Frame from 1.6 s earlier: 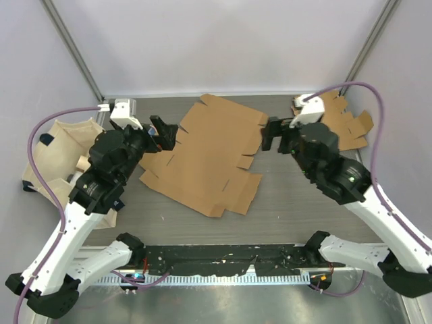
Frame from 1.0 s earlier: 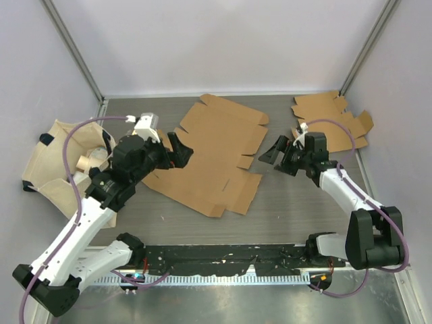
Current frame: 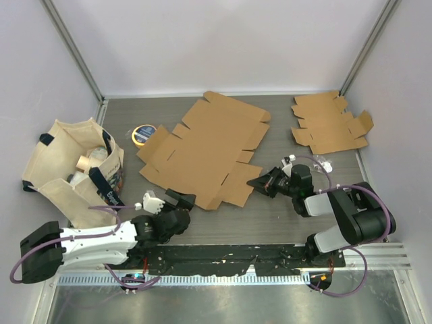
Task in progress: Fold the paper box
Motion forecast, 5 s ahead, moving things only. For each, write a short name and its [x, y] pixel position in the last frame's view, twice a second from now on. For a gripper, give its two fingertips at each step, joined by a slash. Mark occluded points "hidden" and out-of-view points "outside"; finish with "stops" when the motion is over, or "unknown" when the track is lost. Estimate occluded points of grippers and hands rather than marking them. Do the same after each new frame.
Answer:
large brown cardboard box blank: [207, 150] [208, 148] [211, 145] [214, 139] [219, 141] [236, 182] [235, 191] [224, 200] [224, 204] [223, 206] [220, 206]
robot's left gripper: [182, 212]/[193, 195] [186, 201]/[190, 186] [189, 184]/[190, 183] [189, 167]/[189, 167] [183, 163]/[183, 163] [183, 172]/[183, 172] [190, 165]/[190, 165] [195, 159]/[196, 159] [197, 159]/[197, 159] [199, 159]/[199, 160] [199, 156]/[199, 157]
robot's right gripper: [248, 183]/[248, 183] [248, 181]/[248, 181] [249, 179]/[252, 186] [252, 150]/[273, 150] [224, 102]/[241, 76] [225, 109]/[234, 81] [224, 131]/[226, 107] [224, 147]/[224, 126] [219, 147]/[220, 132] [220, 153]/[222, 135] [222, 152]/[223, 144]

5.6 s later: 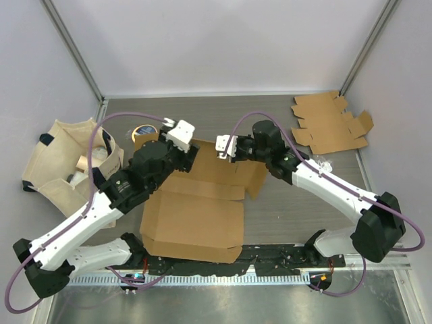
large brown cardboard box blank: [199, 199] [215, 197] [217, 196] [218, 198] [218, 199] [218, 199] [216, 199] [213, 198] [210, 201] stops
robot's left gripper: [179, 139]/[196, 148] [164, 131]/[183, 137] [172, 134]/[189, 143] [182, 137]/[183, 138] [175, 133]/[194, 139] [173, 143]/[189, 140] [190, 138]/[192, 138] [194, 132]/[195, 132] [196, 132]/[196, 132] [197, 130]/[200, 131] [205, 129]/[210, 130]
robot's right gripper: [224, 144]/[224, 143] [234, 141]/[234, 141] [236, 140]/[236, 139] [231, 139]/[234, 128] [221, 139]/[227, 126] [235, 125]/[245, 116] [224, 130]/[232, 120] [221, 132]/[228, 120] [218, 136]/[221, 127] [212, 139]/[212, 139] [213, 139]/[213, 139]

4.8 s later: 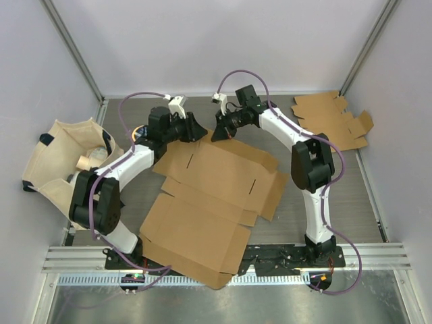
large brown cardboard box blank: [209, 205] [206, 199] [206, 199] [208, 196] [222, 197] [235, 198] [236, 198] [236, 197] [231, 191] [224, 190] [222, 193]
robot's left gripper: [202, 131]/[207, 132] [210, 128]/[215, 128] [209, 132]/[213, 129] [217, 139]/[223, 137] [184, 164]/[197, 161] [179, 172]/[190, 168] [190, 176]/[202, 174] [193, 183]/[201, 182] [197, 174]/[197, 174] [201, 177]/[210, 176] [195, 176]/[208, 176]
robot's right gripper: [212, 140]/[212, 140] [216, 138]/[216, 138] [217, 138]/[217, 137] [212, 130]/[213, 130] [225, 135]/[225, 135] [227, 137]/[227, 136] [226, 136]/[227, 136] [226, 137]/[227, 137] [222, 131]/[222, 131] [215, 130]/[215, 129] [215, 133]/[215, 133]

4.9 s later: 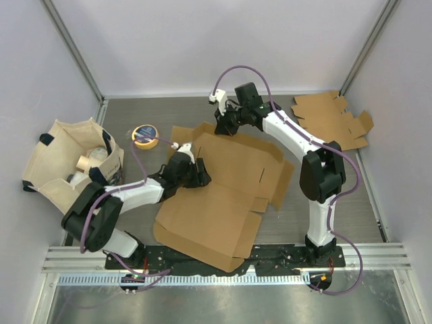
large brown cardboard box blank: [220, 193] [228, 191] [228, 191] [227, 188] [228, 191] [224, 187] [223, 187] [224, 189] [224, 190] [231, 195] [235, 190]
robot's left gripper: [199, 179]/[210, 178] [176, 145]/[194, 142] [187, 131]/[199, 132] [193, 130]/[197, 131] [189, 139]/[189, 139] [186, 133]/[187, 133] [187, 135]/[187, 135] [185, 139]/[185, 139] [185, 140]/[185, 140] [184, 142]/[185, 142] [184, 157]/[185, 157]
robot's right gripper: [215, 133]/[215, 132] [215, 131]/[215, 131] [213, 132]/[214, 132] [210, 131]/[210, 130] [217, 120]/[234, 112] [224, 118]/[234, 135] [218, 122]/[220, 135] [216, 130]/[218, 140] [215, 124]/[222, 139] [215, 135]/[217, 140] [217, 147]/[217, 147]

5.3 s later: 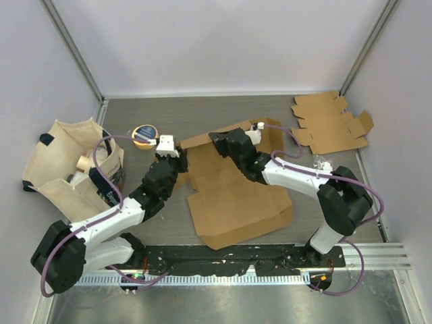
large brown cardboard box blank: [235, 182] [230, 168] [230, 167] [230, 166] [230, 165] [231, 166] [233, 167] [236, 169] [238, 173] [241, 177] [244, 178]
robot's left gripper: [179, 148]/[185, 148] [178, 144]/[192, 145] [163, 156]/[174, 153] [192, 179]/[192, 179] [188, 181]/[189, 180] [159, 165]/[176, 157] [172, 152]/[174, 151] [182, 152]/[182, 151] [192, 155]/[192, 155] [197, 164]/[203, 163] [180, 167]/[190, 165]
robot's right gripper: [212, 134]/[212, 135] [217, 127]/[217, 128] [219, 126]/[219, 127] [217, 122]/[218, 123] [219, 123]/[219, 123] [219, 123]/[219, 124] [219, 123]/[219, 124] [221, 124]/[221, 124] [227, 128]/[227, 128] [233, 136]/[233, 137] [233, 136]/[233, 137]

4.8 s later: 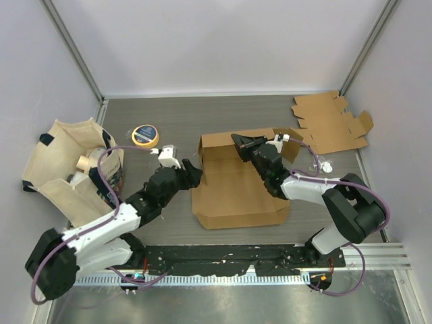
large brown cardboard box blank: [244, 178] [244, 178] [244, 178] [242, 178] [239, 177] [234, 177] [230, 178] [226, 180] stops
robot's left gripper: [188, 171]/[201, 170] [182, 168]/[200, 169] [195, 157]/[207, 159] [200, 151]/[201, 151] [199, 151]/[200, 151] [195, 153]/[196, 152] [183, 157]/[184, 157] [182, 158]/[183, 158] [182, 160]/[183, 160] stops
robot's right gripper: [233, 136]/[233, 137] [233, 136]/[233, 137] [232, 137]/[233, 138] [231, 138]/[231, 138] [230, 138]/[230, 138] [227, 139]/[229, 145] [253, 142]/[273, 145] [242, 139]/[257, 140] [249, 134]/[261, 140] [267, 161]/[268, 161] [266, 157]/[266, 157]

